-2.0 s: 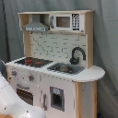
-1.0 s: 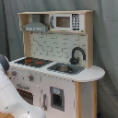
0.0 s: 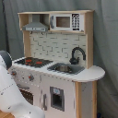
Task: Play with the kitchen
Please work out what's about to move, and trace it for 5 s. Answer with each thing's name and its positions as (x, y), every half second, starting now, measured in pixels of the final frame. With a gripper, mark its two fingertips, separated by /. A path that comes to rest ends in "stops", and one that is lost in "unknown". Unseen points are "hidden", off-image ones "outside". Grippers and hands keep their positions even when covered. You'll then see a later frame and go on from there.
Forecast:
white robot gripper: (7, 83)/(7, 93) (10, 83)/(10, 93) (13, 82)/(13, 93) (17, 82)/(17, 92) (21, 81)/(21, 92) (25, 82)/(25, 93) (26, 84)/(26, 95) (26, 85)/(26, 96) (26, 84)/(26, 96) (26, 84)/(26, 95) (27, 85)/(27, 92)

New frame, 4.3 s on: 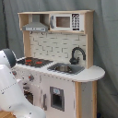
white toy oven door with window: (25, 101) (25, 101) (25, 101) (24, 102) (22, 103) (19, 104) hidden hidden (9, 106) (7, 106) (7, 106)
white robot gripper: (26, 84)/(26, 96) (27, 85)/(27, 93) (27, 86)/(27, 91) (26, 87)/(26, 90) (23, 88)/(23, 91) (20, 89)/(20, 91) (16, 90)/(16, 92) (11, 91)/(11, 93) (6, 91)/(6, 93) (4, 91)/(4, 93) (4, 91)/(4, 94)

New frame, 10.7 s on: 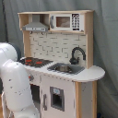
white robot gripper: outside outside outside outside (1, 74)/(0, 84) (3, 78)/(1, 88) (4, 80)/(2, 90) (8, 80)/(6, 90) (12, 79)/(11, 90) (15, 80)/(16, 89) (18, 81)/(20, 90)

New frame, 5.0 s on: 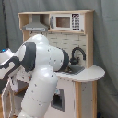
white robot gripper: (18, 81)/(20, 90) (22, 84)/(24, 93) (25, 85)/(27, 95) (27, 86)/(29, 95) (28, 86)/(29, 96) (25, 89)/(27, 98) (22, 91)/(24, 100) (19, 91)/(19, 101) (14, 92)/(15, 102) (10, 93)/(10, 103) (6, 93)/(7, 103)

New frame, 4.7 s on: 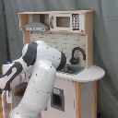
white toy oven door with window: (7, 106) (5, 105) (4, 105) (3, 105) (2, 104) (1, 104) (1, 103) stops
white robot gripper: (8, 93)/(9, 103) (5, 93)/(6, 103) (2, 94)/(2, 104) (0, 94)/(0, 104) outside outside outside outside outside outside outside

